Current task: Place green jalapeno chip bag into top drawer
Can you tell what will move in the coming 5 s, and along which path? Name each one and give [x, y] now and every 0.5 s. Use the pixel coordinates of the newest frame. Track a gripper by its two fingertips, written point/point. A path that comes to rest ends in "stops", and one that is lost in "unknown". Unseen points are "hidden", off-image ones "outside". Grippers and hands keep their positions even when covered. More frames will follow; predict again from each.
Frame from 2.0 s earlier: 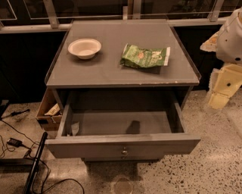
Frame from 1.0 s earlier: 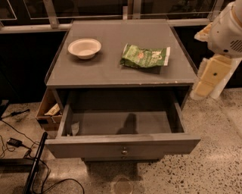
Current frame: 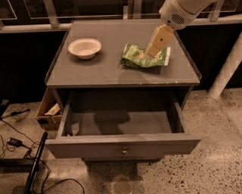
robot gripper with yellow fingers: [147, 58]/[160, 12] [138, 56]/[150, 16] [139, 60]/[152, 20] [139, 64]/[154, 28] [136, 67]/[152, 34] [132, 70]/[148, 38] [128, 72]/[144, 42] [126, 72]/[141, 45] [127, 68]/[137, 49] [129, 64]/[135, 51] [133, 65]/[139, 52]

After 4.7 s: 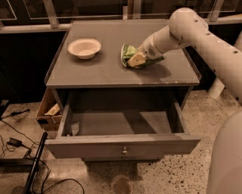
green jalapeno chip bag: [142, 55] [147, 58] [151, 64] [155, 71] [156, 85] [154, 99] [148, 106] [142, 113] [136, 115] [130, 115] [125, 114]
robot gripper with yellow fingers: [129, 64]/[135, 52] [135, 66]/[141, 53] [139, 72]/[145, 57] [142, 80]/[148, 63] [143, 95]/[148, 78] [142, 110]/[147, 92] [138, 118]/[143, 101] [134, 125]/[138, 108] [128, 127]/[132, 111] [123, 127]/[127, 111] [119, 125]/[122, 111]

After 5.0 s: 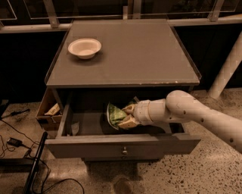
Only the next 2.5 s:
robot gripper with yellow fingers: [119, 125]/[122, 111] [118, 124]/[121, 110] [117, 123]/[120, 109] [117, 123]/[119, 108] [116, 124]/[119, 106] [116, 125]/[118, 104]

